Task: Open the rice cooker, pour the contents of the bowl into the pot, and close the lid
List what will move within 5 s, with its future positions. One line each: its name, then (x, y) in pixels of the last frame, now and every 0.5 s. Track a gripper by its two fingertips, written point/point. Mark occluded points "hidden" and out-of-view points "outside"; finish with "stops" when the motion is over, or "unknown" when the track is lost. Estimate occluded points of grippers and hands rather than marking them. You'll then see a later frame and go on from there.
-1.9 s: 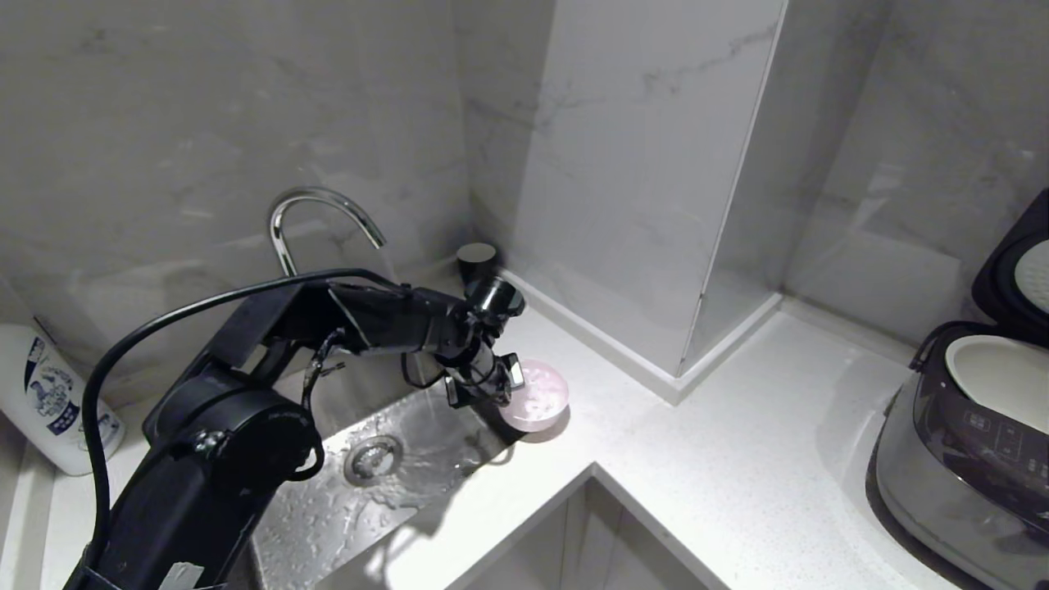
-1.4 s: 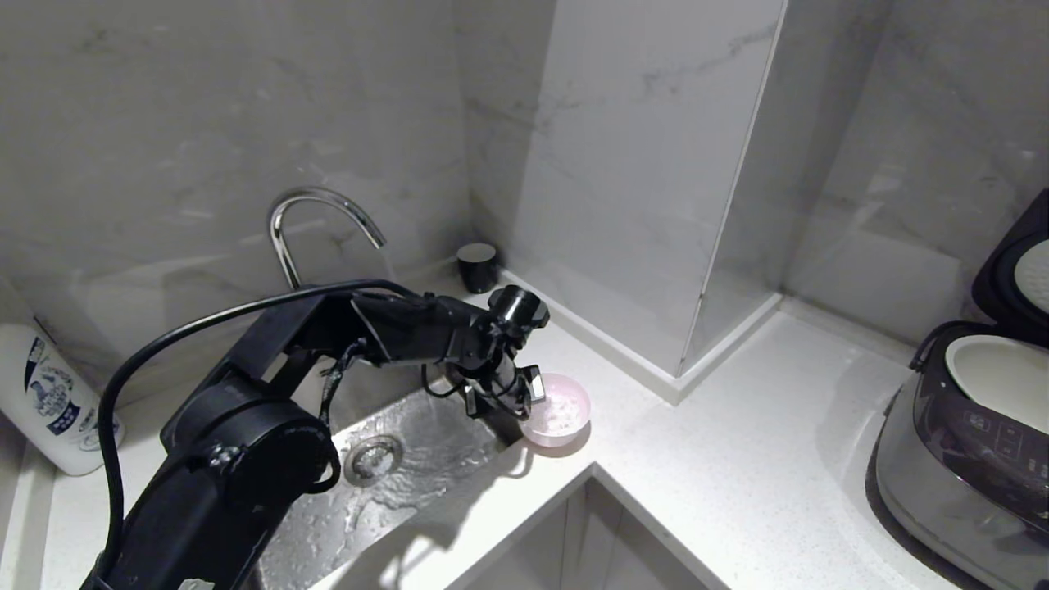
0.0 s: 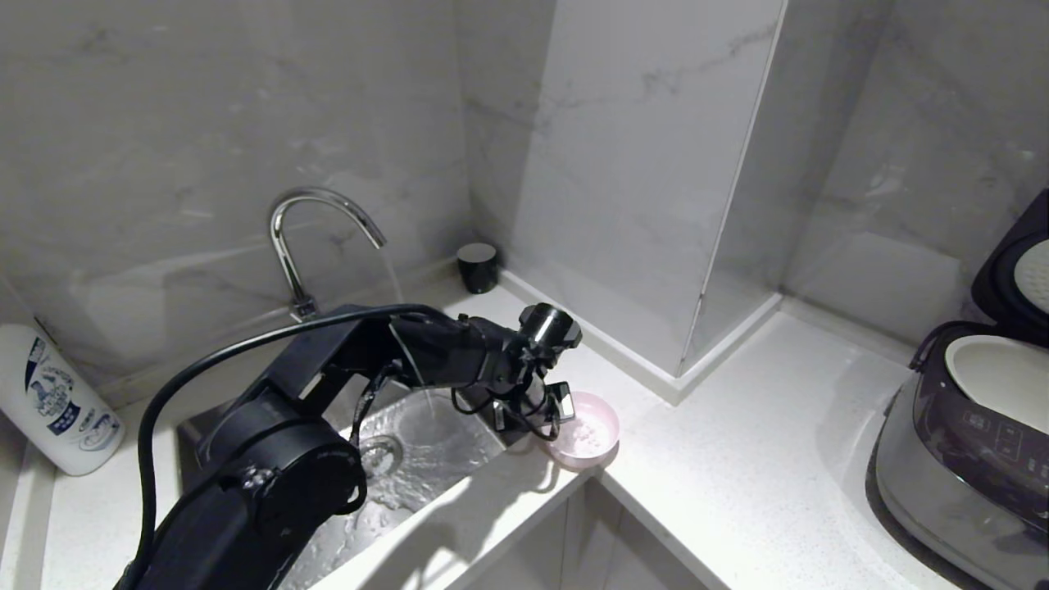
black robot gripper: (557, 431)/(547, 441) (536, 413)/(508, 429) (514, 394)/(469, 416) (364, 354)/(335, 374) (311, 334)/(292, 350) (316, 325)/(302, 336) (319, 320)/(311, 326) (315, 325)/(306, 332) (324, 327)/(316, 334) (344, 349)/(338, 355) (323, 367)/(318, 374)

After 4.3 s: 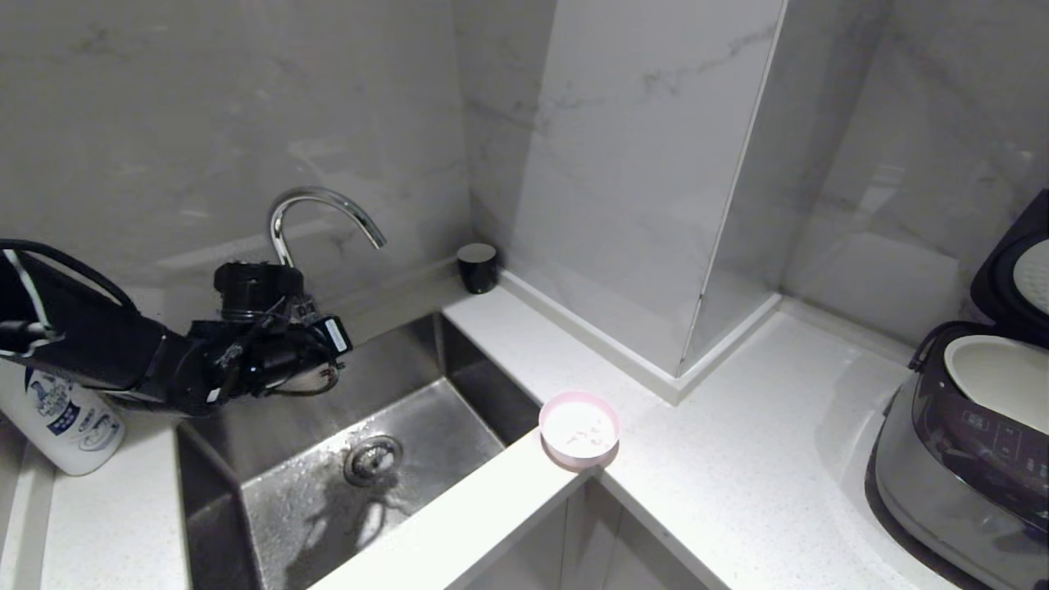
black robot gripper: (344, 343)/(338, 349) (344, 361)/(339, 368) (269, 379)/(266, 387) (135, 414)/(135, 427) (26, 438)/(23, 452) outside outside outside outside outside outside

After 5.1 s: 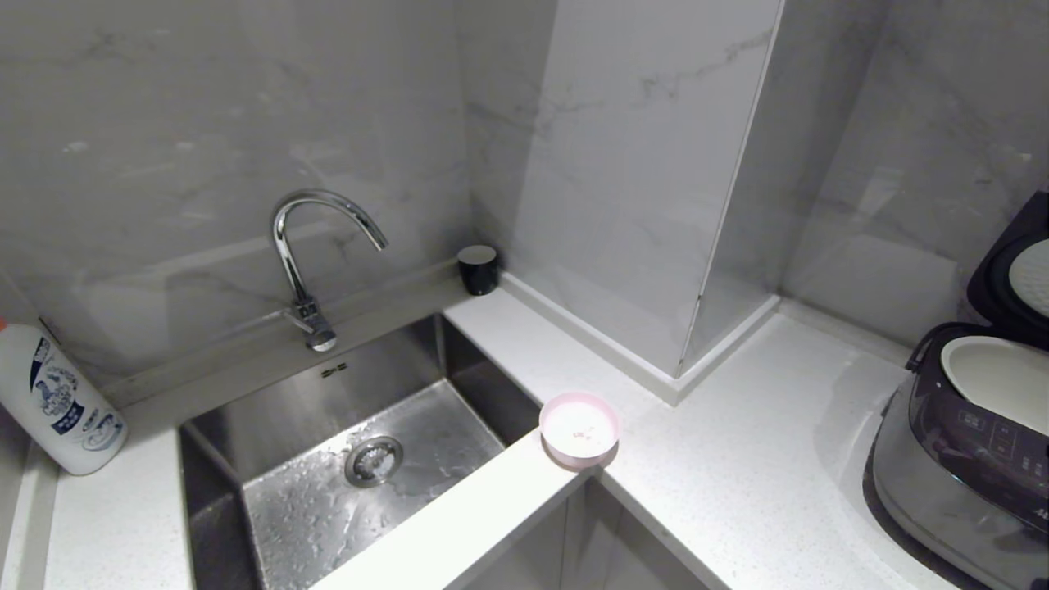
pink bowl: (579, 431) (572, 403) (477, 416) (375, 432) (217, 483) (54, 553) (8, 577) (7, 580) hidden hidden hidden
chrome faucet handle: (311, 329) (322, 314) (199, 361) (66, 412) hidden hidden hidden hidden hidden hidden hidden

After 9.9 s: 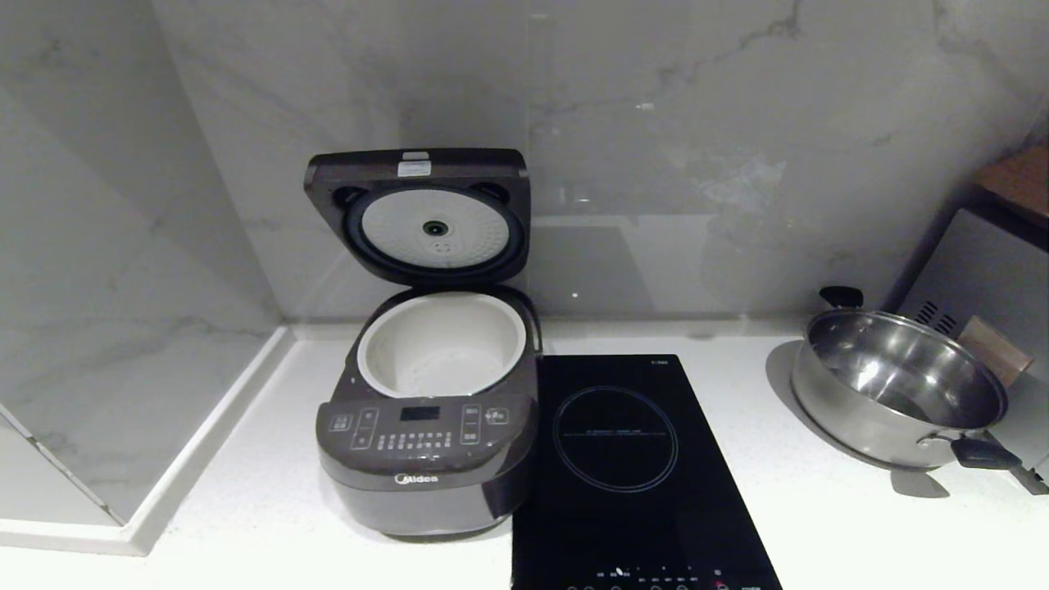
pink bowl: hidden hidden hidden hidden (161, 586) (174, 566) (188, 545) (207, 519) (235, 475) (252, 434) (271, 401)
black robot gripper: outside outside outside outside outside outside outside (177, 542)/(160, 560) (206, 495)/(190, 511) (223, 454)/(208, 470) (242, 421)/(227, 435)

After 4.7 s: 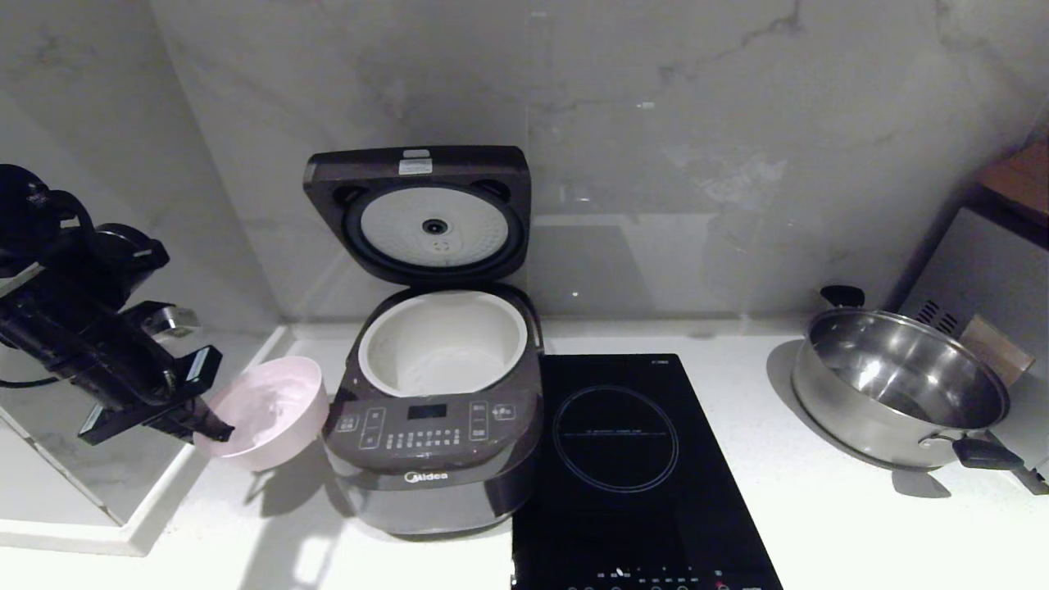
pink bowl: (261, 413) (280, 391) (303, 370) (342, 360) (365, 355) (385, 343) (410, 341) (426, 340) (436, 334) (445, 323) (441, 301)
black robot gripper: (231, 434)/(216, 449) (252, 409)/(237, 423) (275, 383)/(261, 398) (315, 373)/(300, 388) (337, 362)/(323, 378) (360, 351)/(346, 366) (386, 349)/(374, 364) (402, 348)/(391, 362) (413, 343)/(401, 355) (420, 332)/(409, 343) (415, 311)/(405, 322)

